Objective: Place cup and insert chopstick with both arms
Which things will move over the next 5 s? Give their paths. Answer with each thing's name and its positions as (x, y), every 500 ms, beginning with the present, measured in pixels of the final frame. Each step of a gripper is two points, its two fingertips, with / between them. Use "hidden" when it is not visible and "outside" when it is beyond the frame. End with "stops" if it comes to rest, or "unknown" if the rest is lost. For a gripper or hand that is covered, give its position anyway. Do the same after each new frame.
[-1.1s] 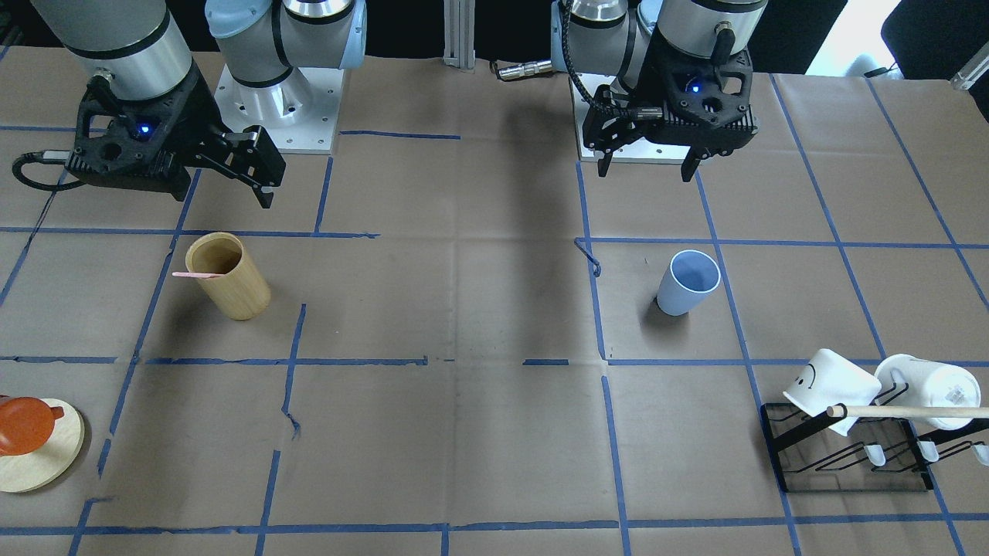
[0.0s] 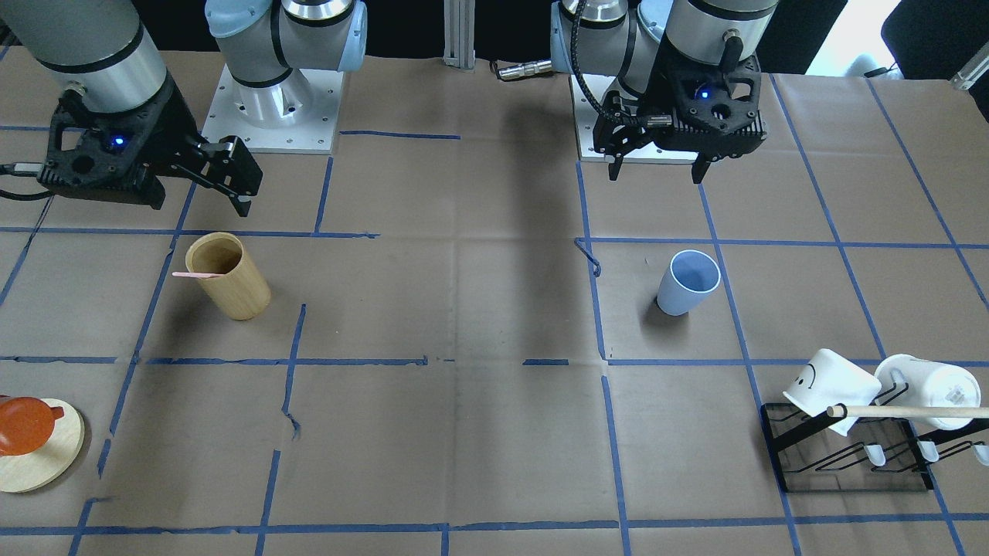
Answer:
light blue cup: (688, 283) (688, 283) (688, 283) (685, 282) (680, 282) (617, 299) (549, 314) (469, 324) (449, 328) stops
pink chopstick: (202, 275) (202, 275) (202, 275) (202, 275) (202, 275) (202, 275) (199, 271) (186, 256) (198, 232) (216, 206) hidden
robot's left gripper: (690, 181)/(615, 177) (706, 225)/(640, 219) (697, 263)/(642, 255) (681, 263)/(642, 258) (664, 265)/(661, 265) (636, 273)/(634, 273) (510, 306)/(508, 306) (427, 320)/(424, 321) (439, 313)/(412, 318) (502, 291)/(436, 302) (625, 214)/(553, 219)
robot's right gripper: (241, 210)/(162, 202) (181, 217)/(102, 206) (187, 262)/(113, 253) (209, 284)/(141, 274) (213, 279)/(148, 269) (203, 281)/(169, 276) (186, 280)/(181, 279) (154, 266)/(149, 265) (131, 212)/(125, 212) (176, 201)/(170, 200) (208, 217)/(202, 216)

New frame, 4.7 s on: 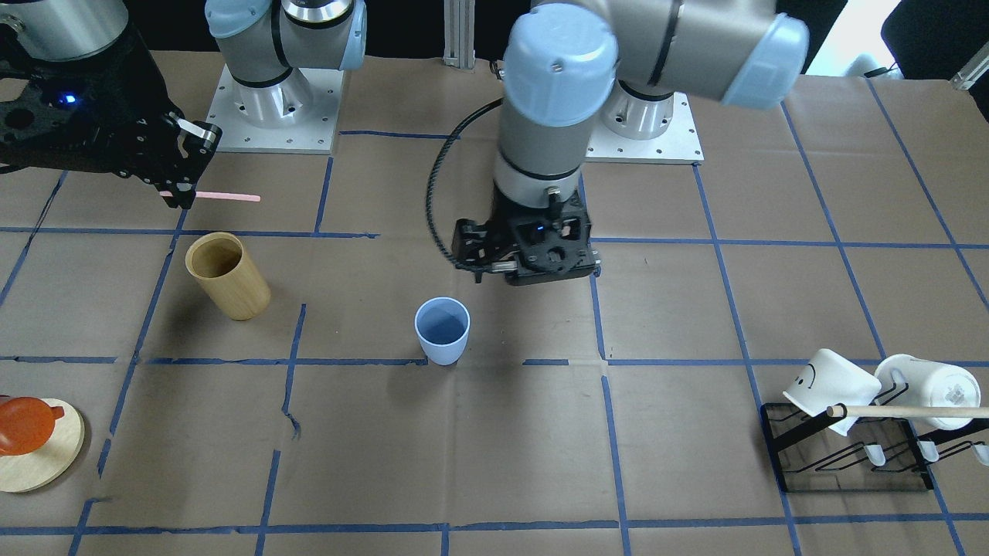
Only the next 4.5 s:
pink chopstick: (223, 196) hidden hidden hidden hidden hidden hidden (439, 343) stops
robot's left gripper: (547, 266)/(479, 276) (649, 200)/(576, 204) (669, 197)/(595, 200) (685, 199)/(609, 198) (685, 195)/(609, 193) stops
robot's right gripper: (188, 202)/(182, 202) (231, 235)/(224, 235) (356, 305)/(350, 304) (418, 347)/(412, 347) (421, 358)/(415, 357) (434, 359)/(404, 355) (425, 347)/(349, 337) (316, 279)/(231, 270) (265, 240)/(185, 227) (261, 240)/(182, 227)

